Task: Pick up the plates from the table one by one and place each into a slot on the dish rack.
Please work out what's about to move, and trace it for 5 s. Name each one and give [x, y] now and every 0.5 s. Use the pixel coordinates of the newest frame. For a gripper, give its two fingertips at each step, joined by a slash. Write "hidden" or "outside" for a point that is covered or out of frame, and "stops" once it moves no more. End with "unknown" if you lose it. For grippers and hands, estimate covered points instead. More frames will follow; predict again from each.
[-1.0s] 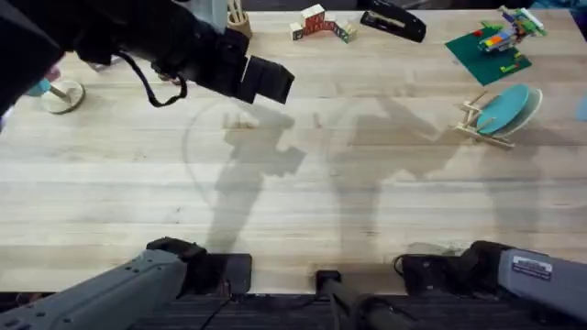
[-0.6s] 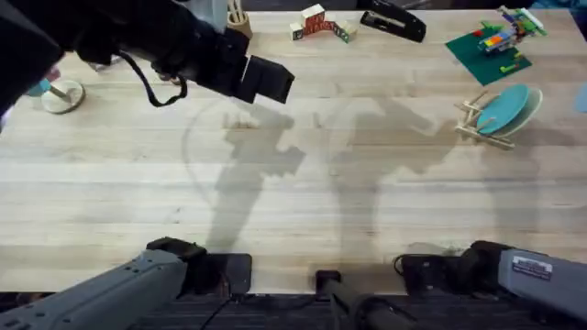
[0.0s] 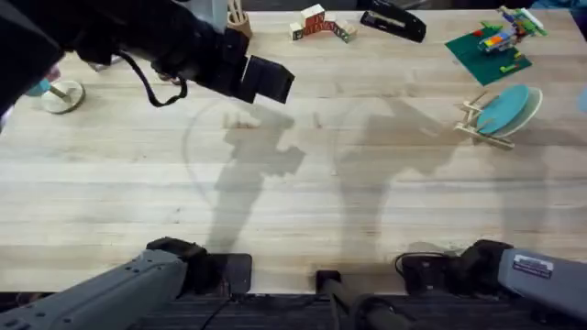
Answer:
light blue plate: [585, 95] [585, 97] [585, 91] [583, 93] [561, 107] [551, 112] [544, 114] [537, 115] [535, 115] [532, 115] [529, 115]
robot's right gripper: outside outside outside outside [576, 111]/[576, 111] [568, 110]/[568, 110] [562, 111]/[562, 112] [555, 113]/[555, 114] [552, 114]/[553, 114] [548, 111]/[555, 114] [564, 92]/[577, 96]

